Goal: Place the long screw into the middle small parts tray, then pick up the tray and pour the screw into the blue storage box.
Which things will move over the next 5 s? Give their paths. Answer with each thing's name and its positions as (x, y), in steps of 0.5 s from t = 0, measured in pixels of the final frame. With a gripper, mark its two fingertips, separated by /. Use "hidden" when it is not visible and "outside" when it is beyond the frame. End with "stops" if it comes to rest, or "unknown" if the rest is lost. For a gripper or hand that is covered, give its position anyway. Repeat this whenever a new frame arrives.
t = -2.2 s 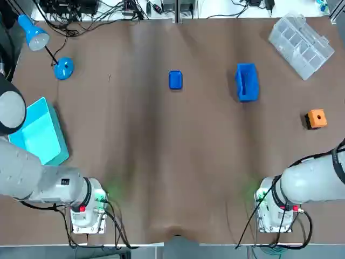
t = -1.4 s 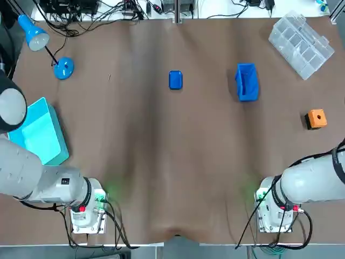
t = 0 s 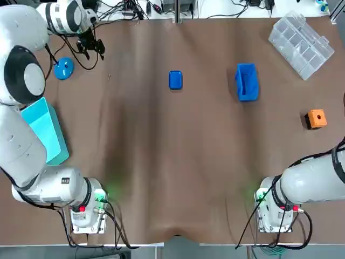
long screw: (109, 78) (109, 78) (109, 78) (109, 78) (109, 78) (109, 78) (109, 78) (110, 74) (110, 69) (126, 62) (146, 56)
left gripper: (88, 59)/(103, 60) (94, 65)/(107, 65) (98, 72)/(110, 71) (101, 77)/(112, 76) (103, 79)/(113, 78) (105, 79)/(113, 79) (107, 79)/(111, 79) (109, 75)/(111, 75) (109, 69)/(111, 69) (125, 62)/(127, 62) (145, 56)/(147, 55)

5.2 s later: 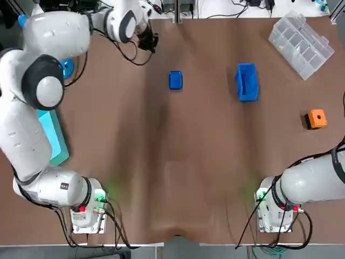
long screw: (154, 53) (164, 61) (175, 69) (176, 76) (176, 78) stops
left gripper: (153, 53)/(155, 52) (163, 61)/(165, 60) (174, 69)/(176, 69) (172, 72)/(178, 71) (167, 69)/(179, 66) (150, 48)/(166, 44) (119, 23)/(139, 17) outside outside outside outside
right gripper: outside outside (285, 5)/(304, 4) (281, 4)/(301, 4) (273, 11)/(290, 9) (251, 21)/(267, 21) (222, 38)/(235, 39) (203, 50)/(213, 51) (186, 66)/(196, 68) (178, 76)/(186, 78) (177, 78)/(185, 79)

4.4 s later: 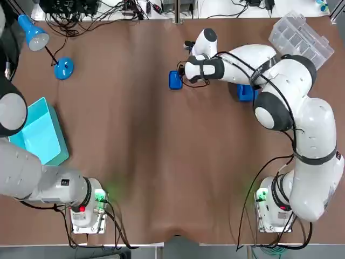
long screw: (176, 79) (176, 79) (176, 79) (176, 79) (176, 79) (175, 79) (174, 80) (174, 78) (176, 72) (183, 58) (203, 45)
small blue parts tray: (176, 80) (176, 80) (176, 80) (176, 80) (176, 80) (175, 80) (174, 80) (174, 78) (176, 72) (183, 58) (203, 45)
right gripper: (178, 76)/(187, 77) (178, 77)/(185, 79) (177, 79)/(184, 80) (177, 80)/(184, 81) (178, 80)/(183, 81) (180, 80)/(182, 81) (179, 80)/(181, 80) (178, 77)/(181, 77) (180, 70)/(182, 71) (187, 57)/(189, 58) (209, 44)/(211, 45)

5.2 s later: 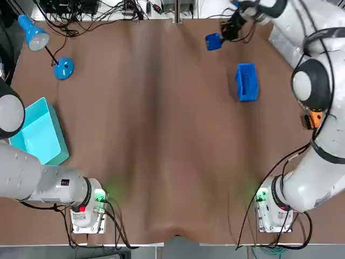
long screw: (213, 42) (239, 44) (250, 57) (259, 63) (258, 65) (258, 67) (257, 66) hidden hidden hidden hidden
small blue parts tray: (213, 42) (239, 44) (250, 57) (259, 63) (258, 65) (258, 66) (258, 66) (257, 65) (258, 64) (261, 64) (252, 61)
right gripper: (220, 40)/(222, 42) (246, 43)/(248, 44) (257, 53)/(258, 54) (265, 57)/(267, 58) (264, 57)/(266, 58) (263, 58)/(265, 58) (261, 57)/(263, 57) (259, 56)/(261, 56) (260, 55)/(262, 56) (261, 55)/(264, 55) (254, 52)/(256, 53)

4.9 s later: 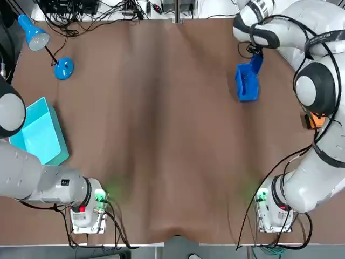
small blue parts tray: (257, 63) (234, 52) (207, 49) (180, 60) (165, 70) (163, 72) (166, 73) (167, 77) stops
right gripper: (258, 54)/(260, 54) (238, 45)/(240, 46) (213, 44)/(215, 45) (185, 57)/(187, 58) (171, 68)/(173, 69) (169, 71)/(171, 72) (171, 71)/(173, 73) (172, 73)/(176, 75) (177, 67)/(184, 69) (216, 42)/(226, 40) (259, 14)/(274, 12)

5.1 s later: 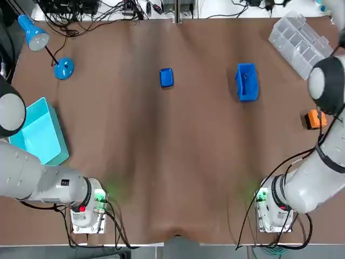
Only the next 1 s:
right gripper: (268, 9)/(284, 6) (290, 4)/(308, 1) (295, 4)/(314, 2)

